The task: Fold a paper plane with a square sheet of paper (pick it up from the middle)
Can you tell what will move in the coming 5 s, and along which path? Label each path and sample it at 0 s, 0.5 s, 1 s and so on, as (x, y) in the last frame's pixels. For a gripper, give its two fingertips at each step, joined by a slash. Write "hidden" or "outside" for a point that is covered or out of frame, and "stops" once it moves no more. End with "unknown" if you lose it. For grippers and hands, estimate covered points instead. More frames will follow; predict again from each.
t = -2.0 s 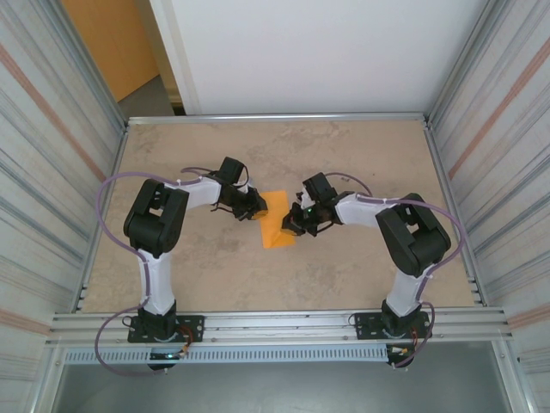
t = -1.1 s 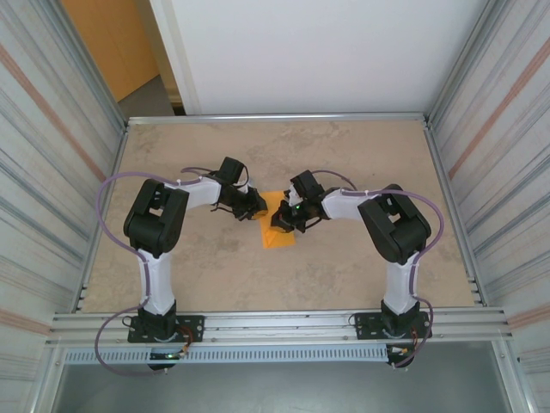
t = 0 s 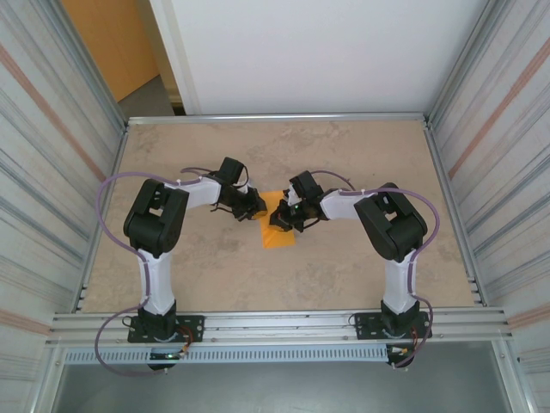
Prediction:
robot's left gripper: (265, 214)/(267, 212) (265, 214)/(267, 212) (265, 214)/(267, 212) (265, 214)/(267, 213) (265, 214)/(267, 213) (265, 214)/(267, 213) (255, 208)/(257, 206) (249, 209)/(252, 207) (265, 219)/(266, 219) (264, 222)/(264, 222) (262, 224)/(263, 224)

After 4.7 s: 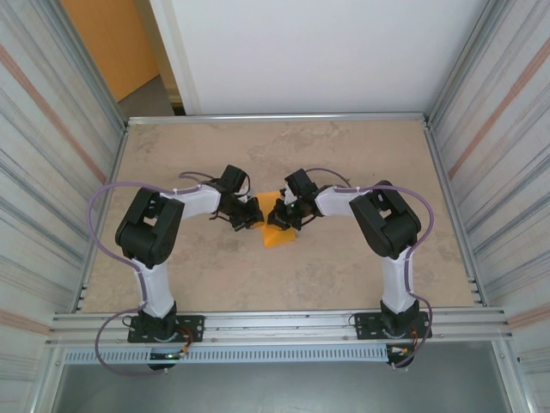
robot's left gripper: (263, 223)/(263, 223) (262, 224)/(263, 223) (262, 223)/(263, 223) (272, 230)/(273, 230) (274, 238)/(275, 238) (275, 237)/(275, 237) (274, 240)/(274, 240) (271, 242)/(272, 242) (270, 243)/(271, 243) (267, 246)/(268, 246) (271, 234)/(271, 234)

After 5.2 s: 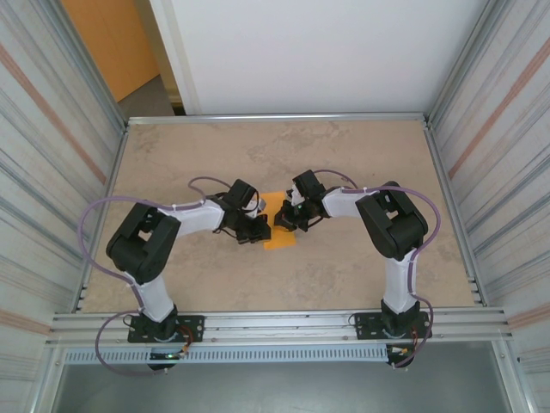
robot's left gripper: (270, 238)/(271, 238) (268, 242)/(269, 241) (268, 242)/(269, 241) (268, 242)/(269, 242) (267, 242)/(268, 242) (267, 242)/(268, 242) (274, 230)/(275, 230) (278, 229)/(279, 229) (278, 231)/(278, 231) (275, 235)/(275, 235) (262, 250)/(262, 250)
robot's right gripper: (275, 227)/(275, 227) (274, 225)/(275, 225) (271, 225)/(271, 226) (273, 228)/(273, 228) (294, 205)/(295, 205) (276, 220)/(276, 220) stops

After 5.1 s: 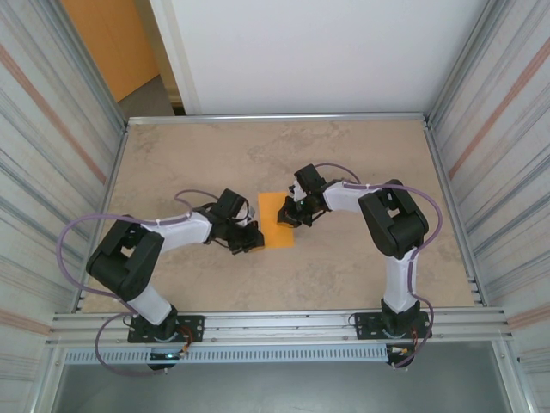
orange paper sheet: (275, 220) (276, 220) (276, 220) (276, 220) (276, 220) (276, 220) (274, 220) (276, 215) (266, 173) (262, 166) (268, 170)
robot's left gripper: (263, 246)/(264, 245) (270, 222)/(274, 220) (263, 221)/(266, 219) (263, 222)/(266, 220) (263, 222)/(265, 220) (263, 222)/(265, 220) (262, 222)/(265, 219) (245, 209)/(253, 202) (244, 191)/(254, 177) (257, 184)/(260, 174) (258, 180)/(259, 177)
robot's right gripper: (278, 221)/(280, 222) (286, 214)/(293, 219) (282, 216)/(289, 222) (281, 217)/(287, 222) (280, 219)/(287, 223) (277, 222)/(282, 226) (274, 222)/(277, 224) (275, 213)/(275, 213) (270, 174)/(270, 174) (267, 169)/(267, 170) (270, 168)/(271, 170)

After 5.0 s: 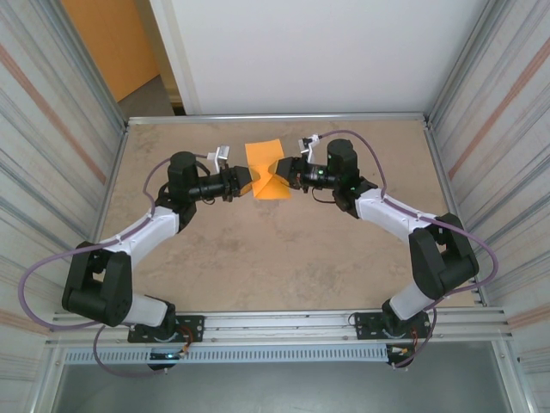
orange paper sheet: (268, 170) (264, 173) (261, 185) (257, 197) (255, 205) (255, 205) (255, 205) (275, 219) stops
robot's left gripper: (259, 180)/(259, 177) (258, 180)/(258, 179) (252, 192)/(253, 192) (254, 203)/(257, 205) (262, 217)/(277, 219) (212, 219)/(235, 209) (205, 220)/(227, 208) (223, 224)/(244, 214) (252, 238)/(265, 230) (256, 240)/(265, 234) (256, 242)/(264, 237)
robot's right gripper: (270, 168)/(272, 171) (302, 173)/(308, 179) (329, 181)/(338, 188) (349, 192)/(357, 199) (337, 200)/(347, 208) (264, 205)/(272, 207) (250, 212)/(256, 214) (273, 226)/(280, 227) (281, 220)/(286, 222) stops

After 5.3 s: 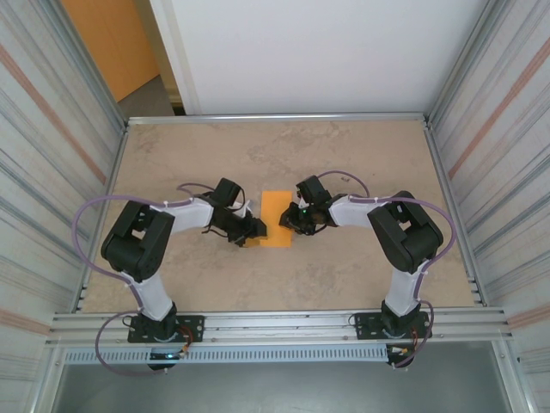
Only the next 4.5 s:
robot's left gripper: (260, 241)/(267, 237) (262, 231)/(269, 227) (256, 232)/(265, 228) (260, 228)/(267, 224) (260, 228)/(266, 225) (266, 225)/(271, 223) stops
robot's right gripper: (281, 224)/(285, 226) (281, 224)/(286, 226) (282, 224)/(286, 226) (282, 224)/(286, 226) (282, 224)/(286, 226) (282, 224)/(286, 226) (282, 220)/(292, 225) (276, 224)/(291, 220) (268, 239)/(281, 230) (272, 234)/(277, 229)

